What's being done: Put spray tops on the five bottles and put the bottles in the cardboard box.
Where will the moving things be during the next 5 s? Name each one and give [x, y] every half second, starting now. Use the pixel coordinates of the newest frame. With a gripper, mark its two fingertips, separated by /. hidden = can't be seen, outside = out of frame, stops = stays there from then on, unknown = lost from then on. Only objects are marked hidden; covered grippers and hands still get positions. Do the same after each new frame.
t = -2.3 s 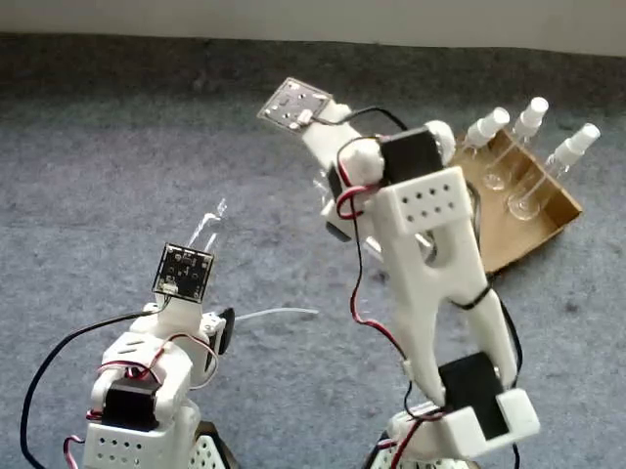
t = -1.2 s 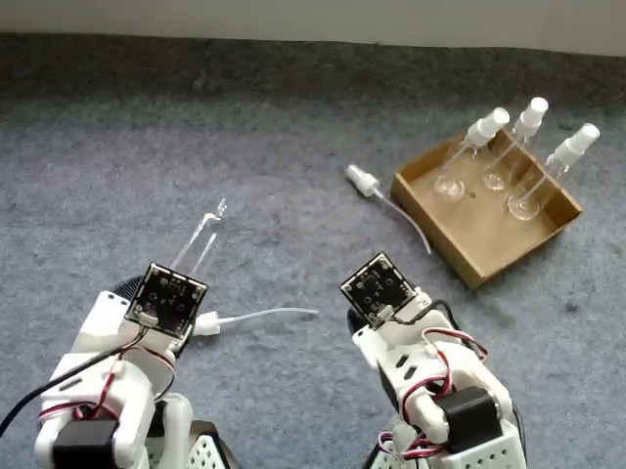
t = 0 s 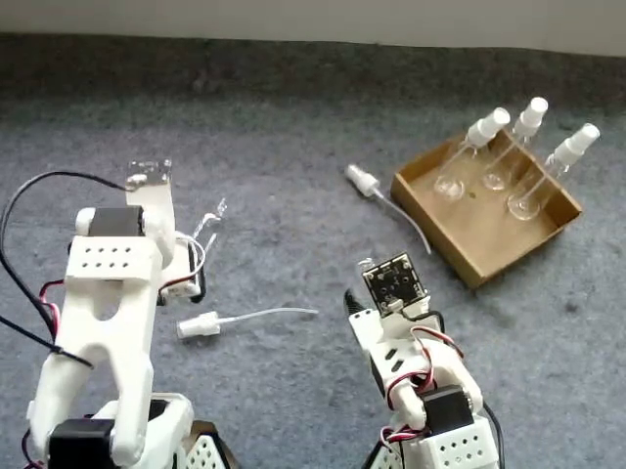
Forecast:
white spray top with tube: [233, 320] [233, 320] [233, 320] [234, 301] [239, 288] [244, 290] [245, 290] [245, 288] [245, 286] [245, 283] [246, 288]
left gripper: [162, 299]/[196, 301] [169, 332]/[229, 315] [185, 335]/[243, 323] [194, 320]/[245, 309] [205, 304]/[261, 293] [208, 291]/[266, 304] [209, 284]/[253, 323] [214, 285]/[247, 323] [219, 287]/[243, 317] [224, 290]/[240, 312] [224, 289]/[239, 320]

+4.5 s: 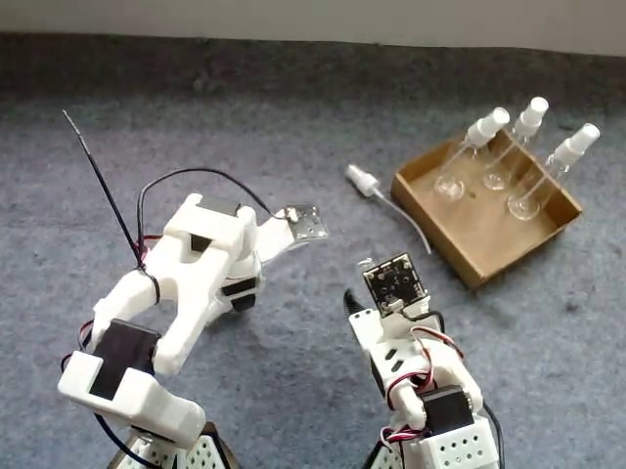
white spray top with tube: [245, 283] [246, 288] [248, 293] [238, 294] [227, 296] [225, 296] [225, 296] [225, 296] [239, 317] [253, 326] [266, 287]
left gripper: [224, 290]/[240, 312] [224, 289]/[239, 320] [223, 288]/[238, 327] [213, 290]/[232, 330] [203, 292]/[227, 333] [194, 288]/[218, 321] [192, 300]/[214, 332] [194, 309]/[216, 337] [208, 326]/[223, 351] [223, 331]/[231, 352] [241, 284]/[245, 307]

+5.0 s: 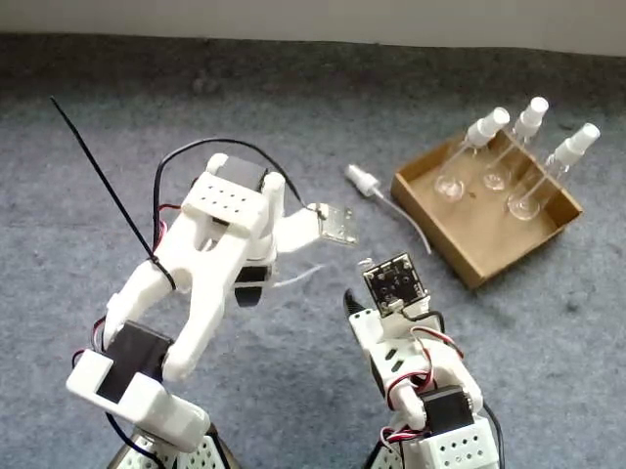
white spray top with tube: [266, 287] [266, 266] [280, 259] [272, 285] [280, 263] stops
left gripper: [241, 284]/[245, 307] [245, 256]/[246, 285] [249, 249]/[248, 276] [252, 270]/[248, 299] [250, 250]/[247, 274] [250, 235]/[246, 261] [242, 217]/[257, 235] [229, 237]/[255, 244] [229, 261]/[255, 257] [233, 259]/[258, 252] [237, 255]/[261, 245]

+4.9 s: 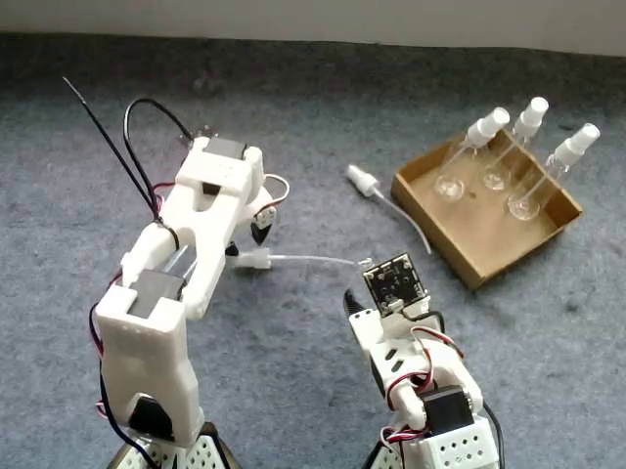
white spray top with tube: [282, 258] [283, 260] [285, 262] [286, 263] [286, 263] [286, 263] [285, 262] [281, 267] [276, 272] [275, 270] [270, 281]
clear plastic bottle: [378, 295] [400, 290] [422, 284] stops
left gripper: [236, 254]/[260, 244] [241, 259]/[266, 250] [245, 264]/[271, 256] [245, 273]/[287, 251] [244, 284]/[306, 243] [244, 288]/[312, 240] [247, 285]/[306, 244] [250, 275]/[280, 257] [246, 270]/[269, 263] [252, 259]/[275, 262] [256, 265]/[276, 277]
right gripper: [348, 289]/[391, 275] [373, 282]/[416, 272] [397, 275]/[441, 270] [403, 274]/[447, 270] [404, 274]/[448, 270] [404, 274]/[448, 270] [404, 274]/[448, 270] [398, 274]/[442, 269] stops

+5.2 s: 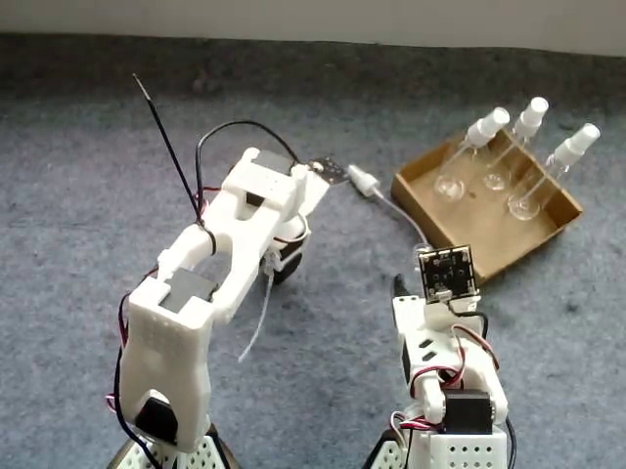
white spray top with tube: [268, 285] [267, 295] [267, 295] [267, 295] [264, 295] [256, 295] [251, 303] [246, 310] [251, 282] [256, 223] [246, 167]
clear plastic bottle: [424, 283] [424, 283] [424, 283] [414, 284] [414, 284] [414, 284] [414, 284] [414, 284] [411, 285] [395, 288] [369, 291]
left gripper: [257, 268]/[277, 282] [256, 270]/[276, 301] [259, 262]/[282, 288] [259, 259]/[301, 282] [254, 263]/[300, 282] [252, 263]/[276, 272] [250, 272]/[272, 283] [247, 279]/[269, 290] [256, 250]/[279, 259] [258, 190]/[287, 197] [237, 134]/[274, 139]
right gripper: [398, 275]/[442, 269] [398, 275]/[442, 269] [398, 275]/[442, 269] [387, 276]/[431, 269] [387, 276]/[431, 269] [387, 276]/[431, 269] [387, 276]/[431, 269] [387, 276]/[431, 269] [384, 277]/[428, 269] [367, 280]/[410, 269] [338, 284]/[380, 268]

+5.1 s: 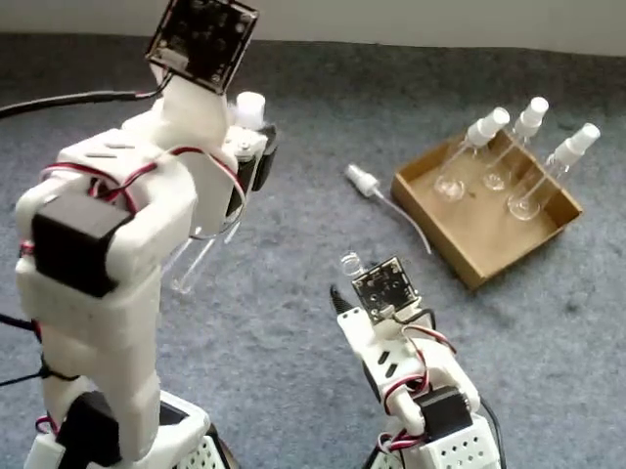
white spray top with tube: [245, 156] [228, 164] [209, 197] [239, 184] [269, 172] [292, 164] [289, 177] [276, 162] [265, 172] [289, 177] [312, 206]
clear plastic bottle: [364, 291] [352, 265] [330, 262] [329, 265] [329, 268] stops
left gripper: [233, 123]/[272, 127] [196, 124]/[248, 127] [176, 169]/[228, 173] [207, 157]/[260, 162] [238, 145]/[291, 151] [262, 139]/[316, 146] [260, 153]/[313, 162] [240, 142]/[301, 146] [224, 154]/[289, 156] [259, 155]/[312, 163] [291, 181]/[335, 192]
right gripper: [333, 285]/[374, 268] [320, 249]/[356, 229] [297, 244]/[341, 227] [297, 248]/[341, 230] [297, 251]/[340, 233] stops

